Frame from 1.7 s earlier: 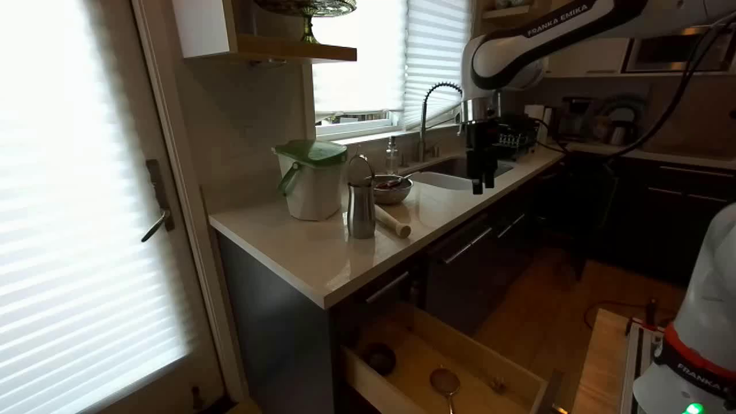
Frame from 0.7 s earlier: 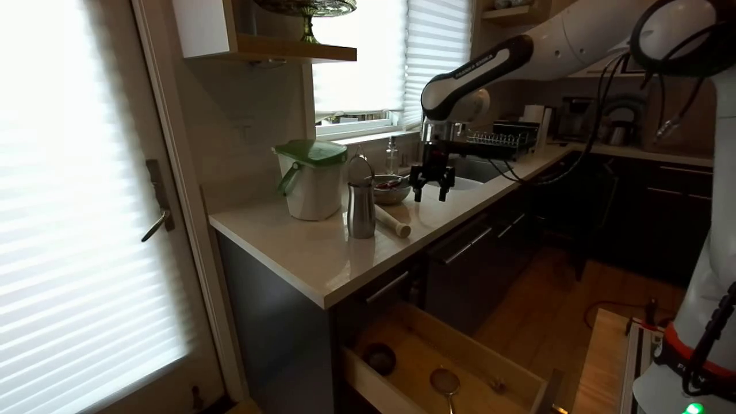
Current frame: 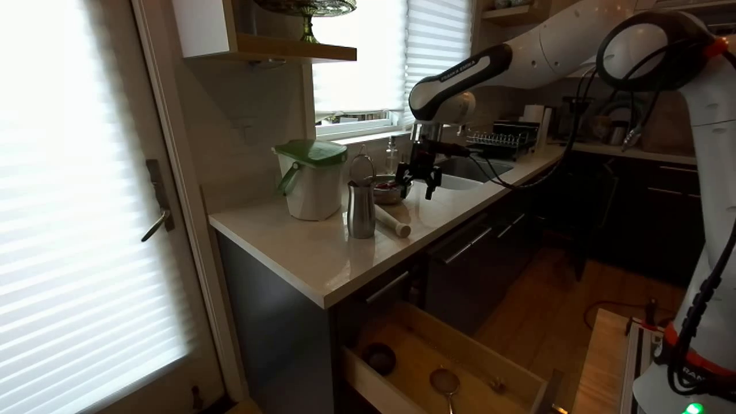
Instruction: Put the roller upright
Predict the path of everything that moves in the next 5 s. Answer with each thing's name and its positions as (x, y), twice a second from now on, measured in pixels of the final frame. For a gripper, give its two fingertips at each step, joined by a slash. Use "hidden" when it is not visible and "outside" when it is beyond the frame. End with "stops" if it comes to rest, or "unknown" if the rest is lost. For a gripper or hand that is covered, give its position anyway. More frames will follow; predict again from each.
wooden roller: (384, 217) (384, 217) (384, 217) (384, 217) (384, 217) (384, 217) (386, 214) (387, 211) (385, 170) (382, 145) (383, 144)
gripper: (428, 200)/(405, 199) (414, 196)/(391, 195) (400, 201)/(378, 200) (390, 198)/(367, 197) (387, 196)/(365, 195) (384, 204)/(361, 204) (382, 208)/(369, 210) (384, 206)/(374, 207) (381, 158)/(371, 159) (377, 124)/(367, 124) (391, 136)/(382, 135)

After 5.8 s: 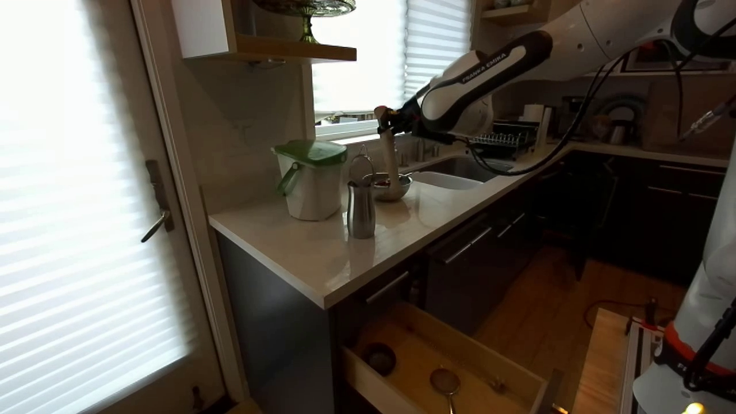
wooden roller: (389, 151) (390, 149) (390, 148) (391, 150) (390, 157) (391, 167) (391, 170) (390, 173) (391, 177) stops
gripper: (389, 134)/(380, 132) (396, 116)/(386, 115) (394, 128)/(384, 128) (393, 130)/(383, 131) (393, 137)/(383, 138) (395, 148)/(384, 149) (396, 152)/(385, 152) (394, 153)/(384, 154) (395, 159)/(383, 160) (401, 156)/(378, 157) (401, 154)/(378, 155)

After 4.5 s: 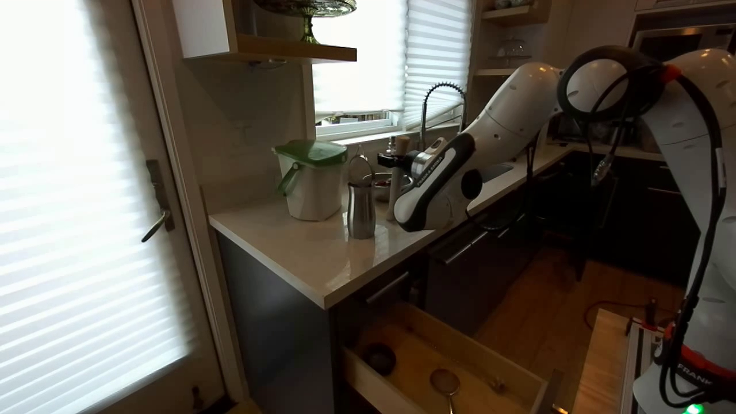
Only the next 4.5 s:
gripper: (401, 156)/(378, 157) (401, 154)/(378, 155) (398, 148)/(380, 149) (396, 144)/(380, 144) (401, 145)/(378, 144) (401, 139)/(378, 138) (401, 119)/(378, 116) (403, 82)/(380, 75) (415, 50)/(392, 49) (454, 65)/(432, 76)

